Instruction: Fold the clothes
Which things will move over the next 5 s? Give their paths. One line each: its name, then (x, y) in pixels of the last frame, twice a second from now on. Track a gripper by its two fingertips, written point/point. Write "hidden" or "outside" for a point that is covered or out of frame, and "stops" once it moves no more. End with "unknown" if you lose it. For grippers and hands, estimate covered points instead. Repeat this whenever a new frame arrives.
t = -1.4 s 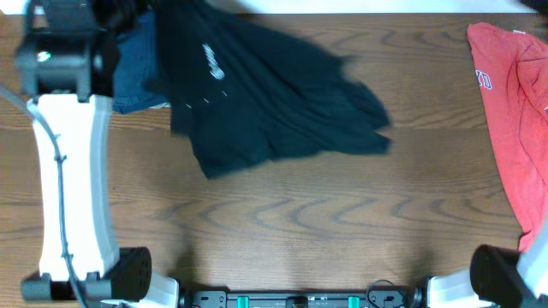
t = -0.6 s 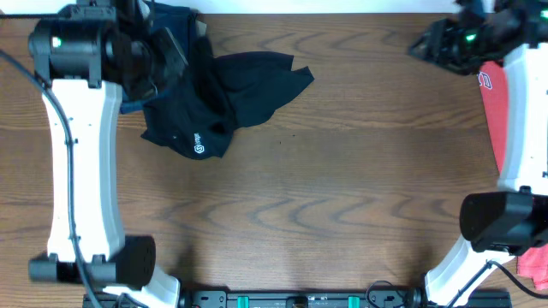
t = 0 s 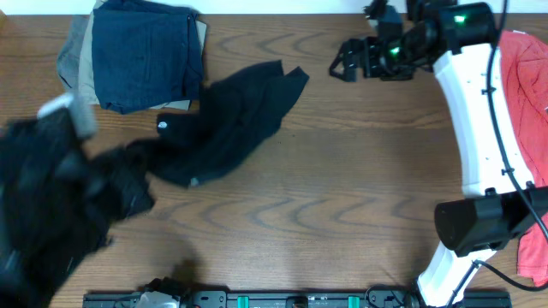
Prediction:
black polo shirt: (218, 130) (219, 170) (220, 211) (221, 227) (221, 227) (221, 227) (221, 227) (224, 220) (248, 191) (307, 165) (347, 171)
robot's left gripper: (134, 147)/(135, 147) (82, 261)/(83, 261) (131, 239)/(132, 238) (134, 238)/(135, 237) (134, 238)/(135, 237) (134, 238)/(135, 237) (134, 238)/(135, 237) (132, 238)/(133, 237) (113, 228)/(114, 227) (157, 145)/(158, 144) (191, 161)/(192, 160)
robot's right gripper: (327, 73)/(365, 73) (277, 88)/(312, 81) (251, 145)/(273, 138) (249, 160)/(269, 151) (245, 176)/(260, 166) (249, 178)/(260, 172) (242, 186)/(249, 181) (254, 176)/(254, 176) (338, 92)/(338, 92) (499, 92)/(499, 92) (485, 126)/(498, 132)

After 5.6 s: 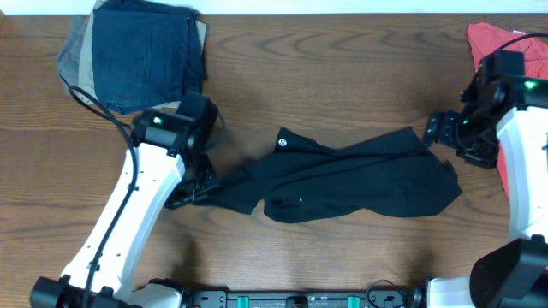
black polo shirt: (341, 180) (341, 180) (341, 180) (341, 180) (335, 182) (321, 189) (312, 194) (309, 196) stops
robot's left gripper: (189, 194)/(190, 194) (190, 212)/(191, 212) (190, 210)/(191, 209) (190, 211)/(191, 210) (181, 197)/(182, 196) (164, 217)/(165, 217) (146, 231)/(147, 230) stops
robot's right gripper: (422, 142)/(463, 159) (417, 135)/(457, 152) (410, 144)/(435, 155) (414, 156)/(414, 156) (435, 137)/(435, 137) (420, 134)/(445, 144) (369, 152)/(396, 157) (374, 171)/(375, 171) (369, 178)/(369, 178) (364, 189)/(364, 189) (378, 191)/(378, 191)

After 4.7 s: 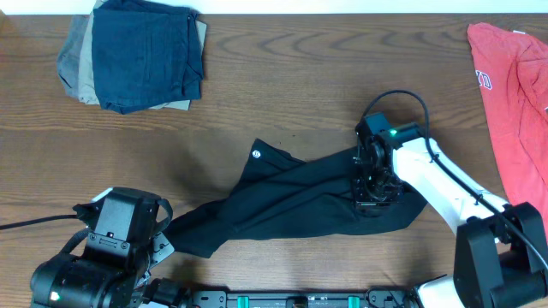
black polo shirt: (307, 198) (304, 194) (297, 195) (287, 195) (309, 126) (368, 27) (358, 56) (338, 104) (327, 132) (322, 139) (321, 139)
robot's left gripper: (145, 231)/(146, 231) (151, 217)/(152, 217) (97, 186)/(99, 185) (95, 172)/(96, 172) (174, 10)/(175, 9) outside (211, 96)/(212, 96) (210, 100)/(212, 100) (214, 188)/(219, 188) (200, 187)/(243, 186) (218, 174)/(245, 173)
robot's right gripper: (365, 209)/(365, 209) (404, 168)/(404, 168) (501, 143)/(501, 143) (509, 126)/(509, 126) (473, 21)/(473, 21) outside (449, 107)/(449, 107) (460, 145)/(463, 146) (445, 177)/(467, 188) (418, 169)/(456, 188) (415, 155)/(452, 177)

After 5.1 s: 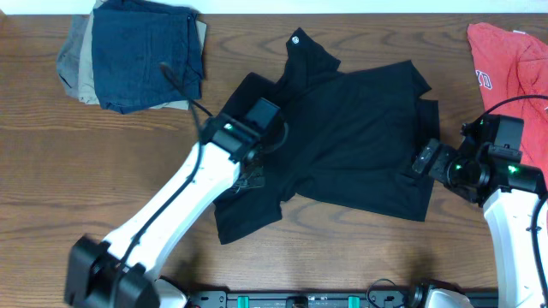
robot's left gripper: (220, 175)/(246, 174) (196, 176)/(217, 173) (199, 182)/(219, 177) (199, 182)/(219, 177) (199, 182)/(219, 176) (200, 183)/(219, 177) stops
robot's right gripper: (415, 156)/(451, 178) (396, 161)/(429, 178) (388, 167)/(419, 179) (396, 168)/(429, 178) (420, 168)/(457, 188) (405, 162)/(428, 173) (396, 163)/(414, 170) (386, 169)/(402, 173) (386, 171)/(405, 174) (385, 173)/(397, 174) (391, 176)/(391, 176)

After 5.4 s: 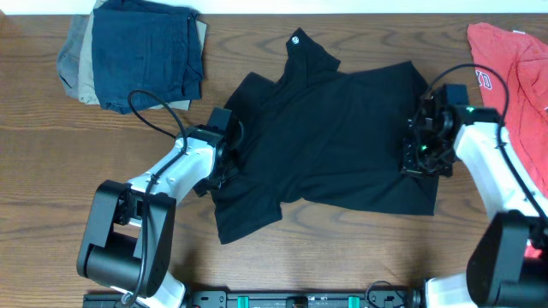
black polo shirt: (322, 139) (319, 145) (325, 148) (326, 149) (326, 151) (326, 152) (324, 153) (308, 158) (306, 164) (304, 169) (304, 169)
robot's left gripper: (203, 186)/(222, 177) (201, 187)/(227, 176) (211, 189)/(238, 182) (220, 167)/(259, 164) (249, 154)/(285, 155) (253, 167)/(264, 167) (241, 174)/(243, 174) (203, 192)/(204, 191) (191, 186)/(197, 182) (188, 181)/(206, 172) (224, 212)/(225, 211)
robot's right gripper: (406, 172)/(406, 172) (425, 197)/(425, 197) (437, 211)/(437, 211) (450, 214)/(450, 215) (445, 223)/(445, 223) (440, 224)/(440, 224) (439, 222)/(439, 222) (436, 218)/(436, 218) (431, 212)/(439, 220) (400, 176)/(437, 201) (407, 154)/(409, 155)

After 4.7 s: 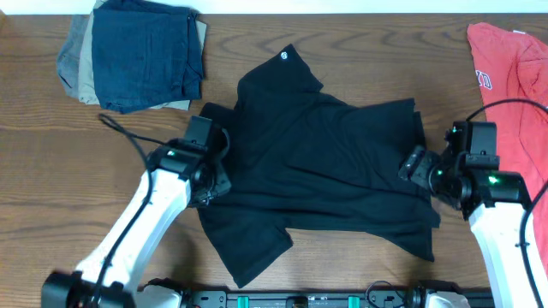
black polo shirt: (304, 169) (304, 169) (304, 169) (304, 169) (308, 170) (309, 170) (308, 170) (308, 170) (308, 170) (292, 166) (268, 161)
robot's left gripper: (205, 191)/(218, 187) (233, 220)/(234, 220) (240, 238)/(241, 238) (238, 247)/(239, 246) (227, 266)/(228, 266) (208, 273)/(209, 273) (241, 191)/(245, 190) (227, 137)/(231, 137) (218, 141)/(222, 140) (200, 130)/(202, 130) (169, 134)/(169, 133)
robot's right gripper: (404, 161)/(431, 178) (404, 143)/(404, 143) (390, 145)/(390, 145) (386, 139)/(386, 139) (408, 131)/(408, 131) (446, 110)/(446, 110) (435, 106)/(435, 106) (405, 132)/(405, 132) (392, 190)/(392, 190) (387, 204)/(387, 204) (386, 197)/(386, 197)

